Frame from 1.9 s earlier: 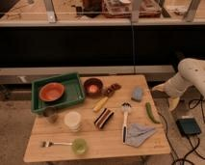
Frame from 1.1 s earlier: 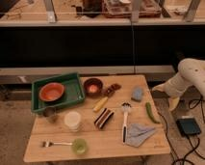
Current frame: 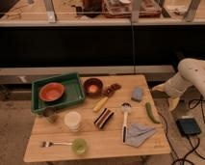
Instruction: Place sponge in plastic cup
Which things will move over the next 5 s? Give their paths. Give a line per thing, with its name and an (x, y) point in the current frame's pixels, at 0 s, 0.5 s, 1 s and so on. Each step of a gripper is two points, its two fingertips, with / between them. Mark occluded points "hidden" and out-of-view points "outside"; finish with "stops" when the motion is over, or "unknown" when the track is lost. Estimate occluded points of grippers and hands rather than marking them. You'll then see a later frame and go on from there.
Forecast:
robot's right gripper: (168, 109)/(153, 91) (166, 103)/(149, 87) (157, 92)/(138, 83) (155, 90)/(136, 83) (150, 92)/(132, 87) (146, 96)/(129, 91) (144, 98)/(129, 94) (143, 97)/(129, 94) (142, 95)/(128, 91) (143, 98)/(130, 94) (140, 97)/(133, 95)

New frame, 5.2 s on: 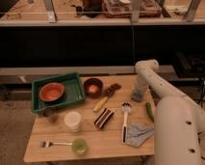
blue sponge: (137, 94) (138, 93) (140, 93) (139, 96) (137, 101) (135, 120) (132, 122) (105, 136) (93, 142) (89, 142) (86, 142)
robot's right gripper: (138, 97)/(135, 96) (136, 94)/(135, 93) (137, 95)/(136, 94) (137, 95)/(135, 94) (134, 103)/(132, 102) (132, 121)/(130, 121) (129, 122)/(127, 122) (109, 135)/(108, 135) (88, 156)/(87, 158) (87, 153)/(86, 154) (89, 143)/(88, 145)

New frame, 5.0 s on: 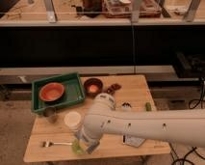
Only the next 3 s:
blue sponge: (86, 142) (81, 142) (80, 140) (79, 142) (78, 145) (77, 147) (77, 148)
robot's right gripper: (89, 143)/(88, 145) (84, 144)/(83, 146) (83, 142)/(82, 143) (82, 143)/(81, 145) (85, 140)/(76, 151) (87, 139)/(73, 157) (87, 139)/(74, 157)

